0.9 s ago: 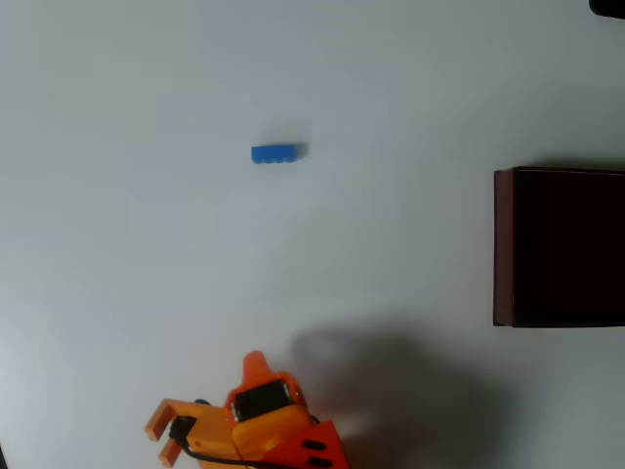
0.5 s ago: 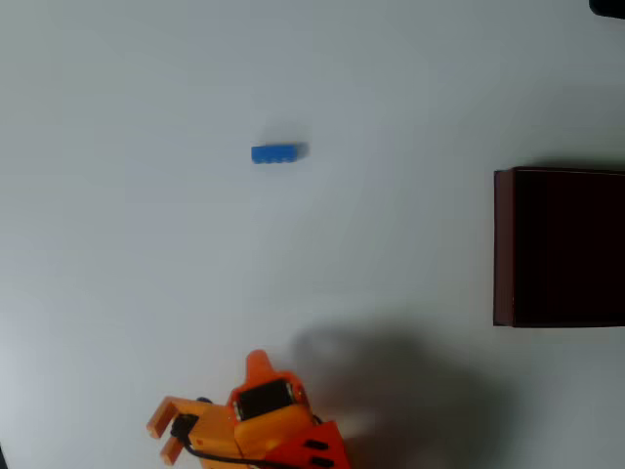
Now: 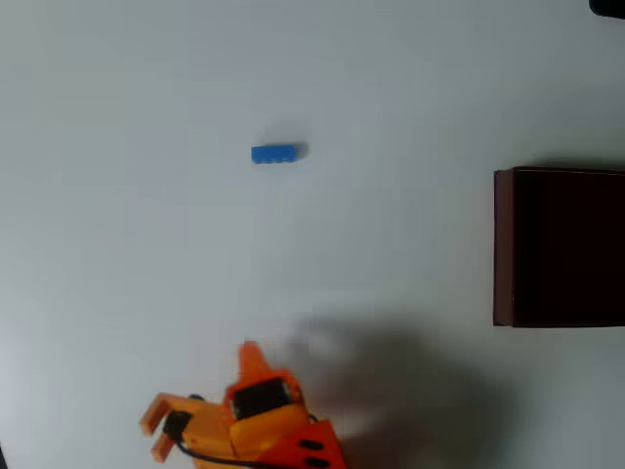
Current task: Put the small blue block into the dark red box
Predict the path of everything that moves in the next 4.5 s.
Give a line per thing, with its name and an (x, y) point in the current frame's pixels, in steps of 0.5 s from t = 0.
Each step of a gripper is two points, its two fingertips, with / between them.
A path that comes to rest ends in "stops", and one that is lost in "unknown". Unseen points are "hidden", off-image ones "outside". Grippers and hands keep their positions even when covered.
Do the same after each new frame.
small blue block: (274, 153) (274, 153) (274, 153) (274, 153) hidden hidden hidden hidden hidden (543, 279)
gripper: (248, 355)/(245, 347) (251, 312)/(247, 273) (253, 237)/(246, 196) (257, 193)/(253, 151) (260, 178)/(258, 138) (268, 178)/(268, 148) (297, 166)/(297, 158) (481, 244)/(487, 238) (539, 291)/(564, 277) (454, 308)/(457, 306)

